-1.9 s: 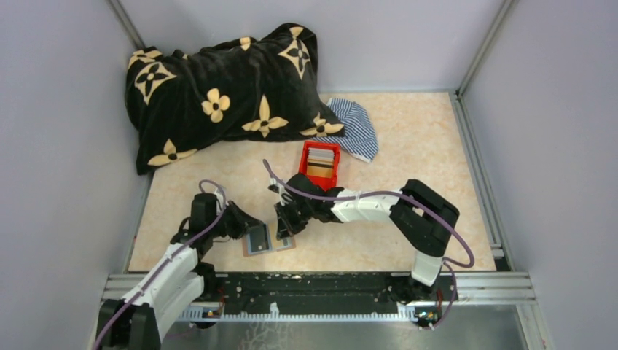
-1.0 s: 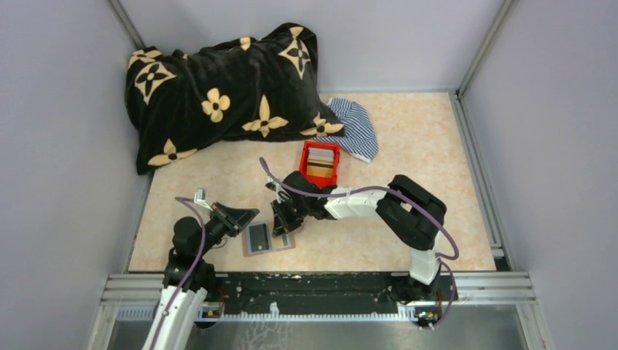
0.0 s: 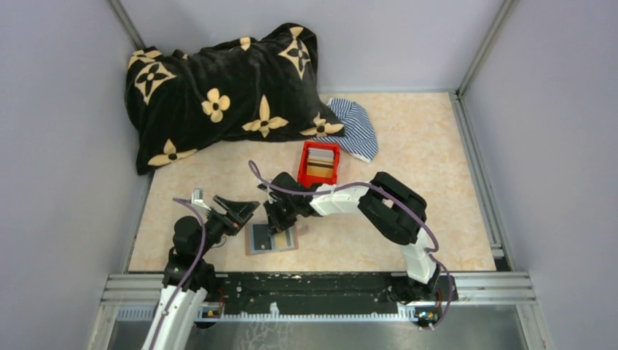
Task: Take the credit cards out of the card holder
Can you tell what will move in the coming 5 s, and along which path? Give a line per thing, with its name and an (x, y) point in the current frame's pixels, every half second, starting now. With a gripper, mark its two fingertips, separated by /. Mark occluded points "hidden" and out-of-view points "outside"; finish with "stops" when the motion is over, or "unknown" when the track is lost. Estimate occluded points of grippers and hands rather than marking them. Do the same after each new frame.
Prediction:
open card holder: (271, 237) (278, 236) (285, 235) (285, 235) (285, 235) (288, 236) stops
black credit card: (262, 237) (269, 235) (275, 234) (275, 234) (275, 234) (278, 234) stops
robot's left gripper: (252, 214)/(258, 203) (254, 216)/(261, 205) (266, 217)/(271, 209) (267, 217)/(272, 211) (267, 224)/(273, 216) (268, 232)/(276, 223) (267, 233)/(274, 225) (267, 233)/(275, 224) (266, 230)/(273, 220) (270, 225)/(275, 217) (276, 233)/(280, 223)
robot's right gripper: (271, 234)/(271, 234) (283, 232)/(283, 232) (281, 225)/(281, 225) (283, 228)/(283, 228) (285, 229)/(285, 229) (287, 229)/(287, 229) (291, 229)/(294, 228) (288, 230)/(295, 229) stops

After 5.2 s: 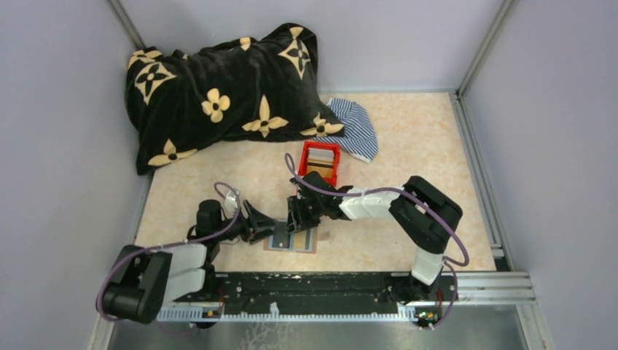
black credit card: (281, 234) (283, 235) (284, 235) (285, 235) (286, 235) (286, 235) (287, 235) (288, 234) stops
robot's right gripper: (287, 232)/(294, 230) (282, 232)/(288, 231) (284, 232)/(288, 232) (284, 233)/(291, 232) (291, 233)/(292, 233) (291, 234)/(294, 233) (294, 234)/(294, 234) (296, 232)/(296, 232) stops

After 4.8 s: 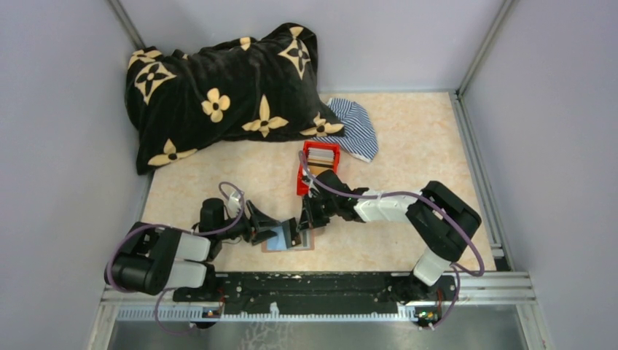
black credit card: (292, 233) (295, 233) (304, 227) (310, 221) (307, 211) (296, 204) (288, 200) stops
robot's left gripper: (276, 234)/(281, 225) (270, 219)/(279, 210) (271, 226)/(280, 215) (271, 222)/(281, 211) (279, 207)/(283, 202) (283, 206)/(282, 205) (289, 209)/(287, 207) stops
robot's right gripper: (297, 230)/(297, 230) (303, 231)/(303, 231) (309, 225)/(309, 225) (316, 220)/(316, 220) (313, 208)/(313, 208) (299, 195)/(299, 195) (296, 199)/(296, 199) stops

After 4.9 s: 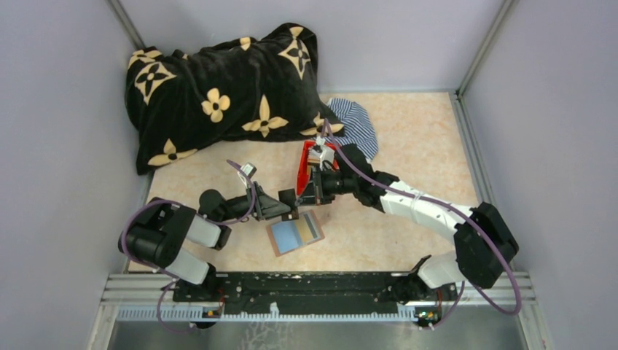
black credit card: (289, 205) (292, 206) (293, 206) (293, 206) (301, 187) (309, 140) (316, 123) (321, 156) (318, 166) stops
robot's left gripper: (291, 210)/(290, 209) (291, 210)/(290, 209) (291, 210)/(291, 209) (291, 210)/(291, 210) (295, 197)/(295, 197) (316, 131)/(316, 131) (307, 129)/(307, 129) (311, 159)/(311, 159) (310, 169)/(310, 169) stops
robot's right gripper: (296, 203)/(296, 203) (300, 204)/(300, 204) (301, 204)/(301, 204) (302, 204)/(302, 204) (307, 199)/(314, 198) (332, 181)/(338, 180) (343, 189)/(349, 189) (341, 190)/(346, 190) (343, 194)/(348, 195) stops

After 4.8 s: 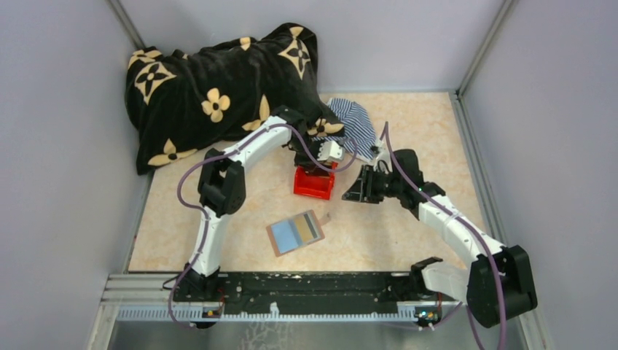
robot's left gripper: (313, 171)/(313, 171) (312, 169)/(312, 169) (312, 169)/(312, 170) (312, 163)/(309, 172) (316, 152)/(313, 163) (323, 131)/(322, 144) (291, 89)/(307, 104) (275, 159)/(291, 165) (270, 167)/(287, 171) (268, 167)/(285, 171) (271, 170)/(292, 175)
robot's right gripper: (343, 197)/(348, 197) (344, 197)/(349, 198) (344, 199)/(349, 199) (344, 200)/(349, 200) (343, 201)/(348, 202) (343, 201)/(347, 202) (338, 197)/(343, 197) (322, 185)/(322, 185) (306, 168)/(306, 168) (315, 183)/(315, 183) (317, 182)/(317, 182)

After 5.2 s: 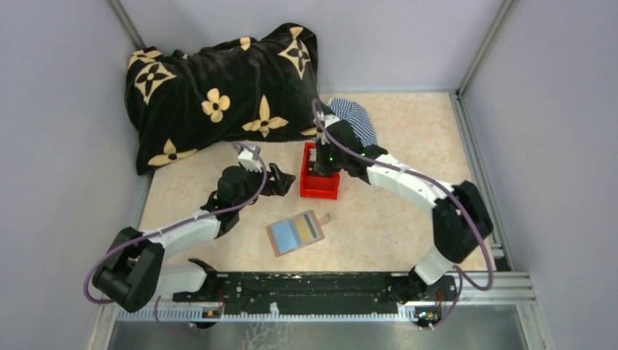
robot's left gripper: (274, 173)/(295, 177) (288, 209)/(301, 208) (294, 215)/(307, 213) (294, 219)/(307, 215) (292, 217)/(306, 213) (293, 218)/(306, 215) (293, 220)/(306, 216) (293, 221)/(306, 217) (293, 221)/(307, 217) (294, 227)/(308, 221) (297, 231)/(311, 225)
robot's right gripper: (315, 168)/(316, 168) (317, 214)/(317, 214) (325, 219)/(325, 219) (324, 215)/(324, 215) (326, 229)/(326, 229) (324, 214)/(324, 214) (324, 212)/(324, 212) (317, 205)/(317, 205) (326, 219)/(326, 219) (327, 224)/(327, 224) (320, 224)/(320, 224)

